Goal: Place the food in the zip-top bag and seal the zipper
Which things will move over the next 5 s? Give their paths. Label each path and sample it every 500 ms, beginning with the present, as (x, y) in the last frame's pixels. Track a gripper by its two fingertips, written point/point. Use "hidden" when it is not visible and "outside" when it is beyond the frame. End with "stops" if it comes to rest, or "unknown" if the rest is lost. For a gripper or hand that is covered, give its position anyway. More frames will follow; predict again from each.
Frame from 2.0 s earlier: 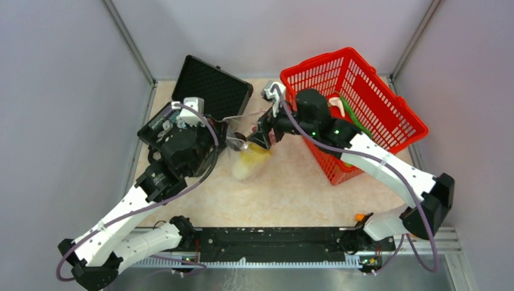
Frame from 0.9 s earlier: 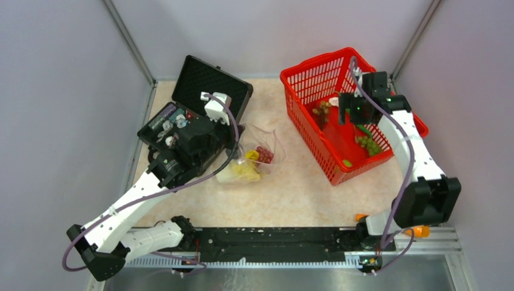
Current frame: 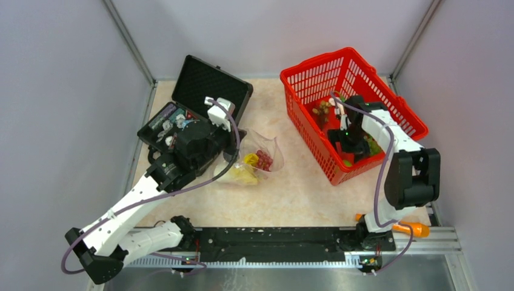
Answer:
green lime: (345, 163) (345, 163) (346, 163) (346, 162) hidden hidden (342, 151) stops
red grape bunch: (263, 161) (261, 165) (261, 167) (261, 167) (259, 167) (261, 166) (256, 168) stops
robot's left gripper: (245, 132)/(245, 132) (243, 135)/(243, 135) (245, 136)/(245, 136) (245, 137)/(245, 137) (242, 135)/(242, 135) (243, 140)/(243, 140) (239, 142)/(239, 142) stops
robot's right gripper: (333, 163)/(353, 162) (330, 163)/(351, 162) (332, 168)/(352, 168) (337, 173)/(351, 173) (339, 163)/(344, 163) (335, 154)/(339, 155) (332, 143)/(336, 143) (335, 135)/(339, 135) (337, 133)/(342, 133) (331, 142)/(351, 143) (333, 154)/(354, 154)

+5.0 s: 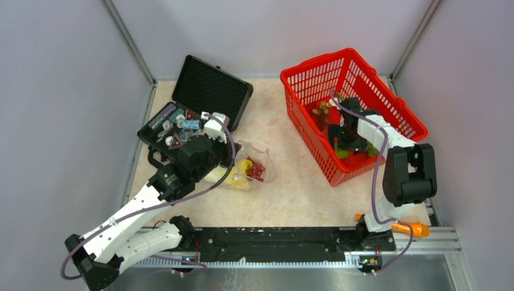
clear zip-top bag: (242, 166) (242, 166) (242, 166) (242, 166) (241, 166) (243, 164) (252, 163) (252, 162) (251, 165) (250, 166) (243, 173)
green lime: (342, 151) (343, 148) (342, 134) (313, 135) (271, 157) (261, 156) (259, 144) (262, 147) (256, 150) (250, 150) (244, 153)
yellow-white napa cabbage: (227, 177) (227, 177) (227, 177) (228, 178) (227, 177) (232, 176) (249, 180) (251, 180) (251, 185) (252, 184) (245, 188)
red grape bunch: (255, 170) (256, 170) (256, 171) (257, 171) (256, 170) (258, 164) (270, 158) (270, 156) (269, 161) (268, 158) (259, 163)
dark round fruit: hidden hidden hidden hidden hidden hidden (237, 168) (238, 166) (234, 172) (231, 177) (225, 181)
robot's left gripper: (240, 145)/(240, 145) (240, 146)/(240, 146) (241, 147)/(241, 147) (244, 147)/(244, 147) (246, 146)/(246, 146) (253, 148)/(253, 148) (257, 140)/(257, 140) (255, 139)/(255, 139) (245, 138)/(245, 138) (231, 136)/(231, 136) (235, 138)/(235, 138)
robot's right gripper: (333, 154)/(354, 154) (333, 151)/(347, 151) (340, 129)/(355, 130) (311, 127)/(320, 124) (265, 169)/(271, 158) (256, 167)/(264, 157) (248, 149)/(258, 140) (249, 144)/(263, 134) (250, 144)/(262, 137) (243, 142)/(254, 135) (243, 153)/(255, 145)

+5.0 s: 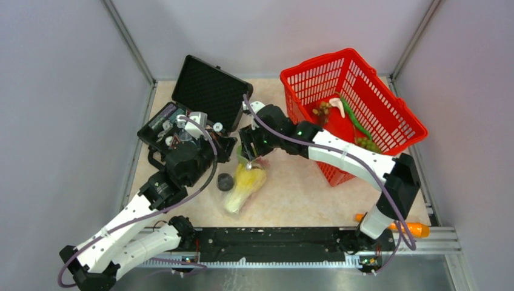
clear zip-top bag: (243, 174) (235, 174) (230, 171) (232, 167) (234, 166) (237, 167) stops
green lime: (243, 154) (236, 161) (234, 159) (236, 157) (238, 156) (240, 159) (240, 162) stops
tan longan bunch on twigs: (322, 113) (322, 113) (322, 113) (322, 113) (322, 113) (322, 113) (322, 114) (325, 118) (333, 128) (338, 132) (340, 122)
yellow-white napa cabbage: (245, 188) (232, 188) (225, 186) stops
red grape bunch: (259, 163) (247, 164) hidden (247, 160) (247, 161) (249, 164) (249, 168) stops
dark round fruit: (225, 182) (217, 182) (214, 176) stops
robot's left gripper: (235, 138)/(235, 138) (236, 139)/(236, 139) (236, 138)/(236, 138) (234, 136)/(234, 136) (234, 136)/(234, 136) (239, 140)/(239, 140) (239, 143)/(239, 143) (238, 144)/(238, 144) (239, 145)/(239, 145) stops
robot's right gripper: (242, 154)/(255, 147) (234, 160)/(244, 154) (224, 159)/(230, 154) (240, 154)/(249, 145) (296, 110)/(316, 102) (324, 98)/(344, 99) (314, 102)/(332, 103) (320, 112)/(325, 112) (329, 118)/(332, 118) (337, 122)/(340, 123) (342, 108)/(345, 109)

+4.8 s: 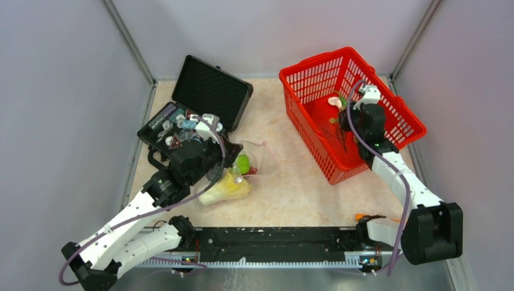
green lime: (243, 164) (243, 164) (244, 165) (250, 166) (254, 168) (254, 166) (252, 162) (250, 162) stops
tan longan bunch on twigs: (340, 129) (342, 109) (315, 122) (280, 145) (272, 146) (272, 148) (265, 157) (255, 156) (254, 156) (252, 158) (251, 160)
yellow-white napa cabbage: (225, 187) (225, 187) (226, 187) (229, 187) (233, 187) (234, 186) (238, 184) (237, 184) (234, 186) stops
red grape bunch: (250, 170) (251, 171) (251, 172) (256, 175) (262, 177) (263, 175) (267, 171) (262, 168) stops
dark round fruit: (214, 174) (214, 174) (215, 174) (222, 172) (228, 170) (230, 170) (229, 168) (228, 168) stops
robot's left gripper: (242, 146)/(242, 146) (244, 147)/(244, 147) (248, 148)/(248, 148) (254, 150)/(254, 150) (256, 148)/(256, 148) (253, 145)/(253, 145) (250, 143)/(250, 143) (251, 143)/(251, 143) (244, 139)/(244, 139) stops
robot's right gripper: (341, 113)/(344, 114) (340, 98)/(343, 97) (310, 115)/(311, 113) (273, 140)/(275, 137) (266, 142)/(267, 138) (268, 141)/(269, 138) (259, 154)/(260, 152) (246, 162)/(250, 153) (256, 164)/(263, 145) (269, 151)/(280, 140) (270, 155)/(281, 149)

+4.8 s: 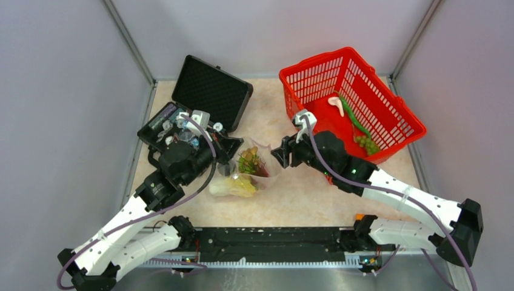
clear zip-top bag: (244, 167) (243, 167) (258, 155) (256, 155) (253, 156) (253, 158) (266, 162) (275, 165) stops
green lime: (247, 163) (247, 162) (258, 147) (252, 146) (247, 146) (245, 147) (272, 150) (293, 153) stops
tan longan bunch on twigs: (251, 160) (251, 159) (251, 154) (250, 155) (249, 156) (255, 151) (280, 157) (295, 166) stops
yellow-white napa cabbage: (233, 186) (232, 186) (260, 172) (258, 173) (255, 175) (251, 177) (255, 178) (260, 180) stops
red grape bunch: (260, 170) (259, 170) (274, 154) (271, 151) (267, 148) (265, 150) (261, 154) stops
dark round fruit: (225, 169) (224, 169) hidden hidden (235, 164) (234, 167) (247, 170) (259, 172) stops
robot's left gripper: (242, 139)/(242, 139) (243, 140)/(243, 140) (241, 134)/(241, 134) (230, 138)/(230, 138) (233, 137)/(233, 137) (239, 130)/(239, 130) (242, 122)/(242, 122) (238, 122)/(252, 127) (222, 134)/(242, 136) (223, 165)/(244, 165) (225, 164)/(243, 162)
robot's right gripper: (272, 150)/(283, 144) (272, 155)/(275, 154) (271, 131)/(271, 131) (269, 132)/(270, 132) (267, 125)/(270, 123) (289, 105)/(310, 97) (335, 101)/(355, 102) (314, 96)/(329, 92) (267, 161)/(282, 151) (290, 179)/(308, 172) (303, 169)/(322, 166)

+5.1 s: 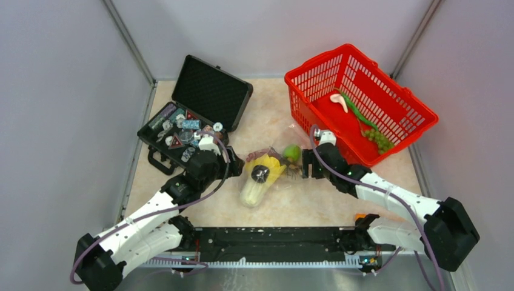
clear zip-top bag: (275, 166) (271, 166) (270, 167) (267, 169) (258, 174) stops
green lime: (292, 154) (288, 152) (287, 153) (285, 156) (283, 167) (285, 177) (284, 177) (282, 177) (281, 178) (282, 177) hidden
tan longan bunch on twigs: (294, 168) (289, 167) (289, 168) (287, 170) (279, 179) (276, 193) (277, 191) (277, 190) (276, 191) hidden hidden
yellow-white napa cabbage: (260, 181) (259, 181) (256, 181) (253, 182) (245, 182) (241, 183) (241, 184) (241, 184) (242, 182) stops
red grape bunch: (259, 156) (257, 156) (256, 156) (256, 158) (262, 164) (264, 168) (263, 167) (262, 166) (262, 166) hidden hidden
dark round fruit: (259, 174) (257, 174) (253, 174) (248, 174) (239, 173) (238, 177) hidden hidden hidden (234, 171) (234, 171)
robot's left gripper: (225, 164)/(243, 162) (227, 163)/(243, 162) (224, 162)/(240, 160) (218, 162)/(236, 160) (232, 147)/(250, 148) (239, 152)/(256, 154) (242, 153)/(257, 158) (244, 160)/(261, 170) (251, 169)/(270, 179) (259, 171)/(280, 180) (272, 178)/(293, 186)
robot's right gripper: (303, 167)/(321, 165) (294, 161)/(310, 159) (297, 157)/(300, 156) (293, 160)/(293, 160) (275, 181)/(277, 179) (281, 183)/(295, 175) (286, 174)/(289, 173) (279, 162)/(279, 162) (276, 165)/(276, 165) (278, 162)/(278, 162) (280, 159)/(280, 159)

